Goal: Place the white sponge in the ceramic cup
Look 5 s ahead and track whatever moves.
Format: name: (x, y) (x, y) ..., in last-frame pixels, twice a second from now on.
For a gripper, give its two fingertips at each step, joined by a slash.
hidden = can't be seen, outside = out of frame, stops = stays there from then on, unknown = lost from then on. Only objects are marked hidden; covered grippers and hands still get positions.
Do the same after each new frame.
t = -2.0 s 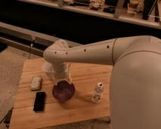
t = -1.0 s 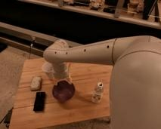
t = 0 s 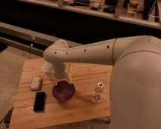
white sponge: (36, 84) (36, 84) (36, 84) (36, 84) (36, 84) (36, 84) (36, 83) (35, 83) (33, 83) (32, 79) (29, 74)
robot's right gripper: (56, 85)/(71, 84) (56, 85)/(71, 84) (56, 85)/(71, 84) (45, 85)/(61, 83) (32, 89)/(48, 84) (26, 90)/(42, 84) (28, 90)/(42, 84) (27, 89)/(41, 85) (28, 85)/(39, 82) (27, 81)/(38, 78) (30, 75)/(32, 74)

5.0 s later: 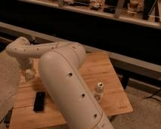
white sponge: (29, 74) (32, 69) (36, 64) (42, 62) (47, 65) (49, 67) (49, 67) (47, 69) (44, 71) (44, 69) (46, 66)
robot's right gripper: (30, 75)/(32, 74) (32, 69)/(34, 69) (38, 64)/(39, 63) (43, 61)/(44, 61) (47, 63)/(48, 63) (49, 63)/(50, 62) (49, 63)/(50, 63) (47, 69)/(48, 68) (44, 69)/(45, 69) (44, 67)/(45, 67) (47, 63)/(48, 62)

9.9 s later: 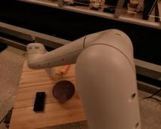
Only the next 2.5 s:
robot's right gripper: (47, 61)/(48, 60) (43, 62)/(53, 59) (41, 63)/(55, 58) (41, 63)/(54, 59) stops

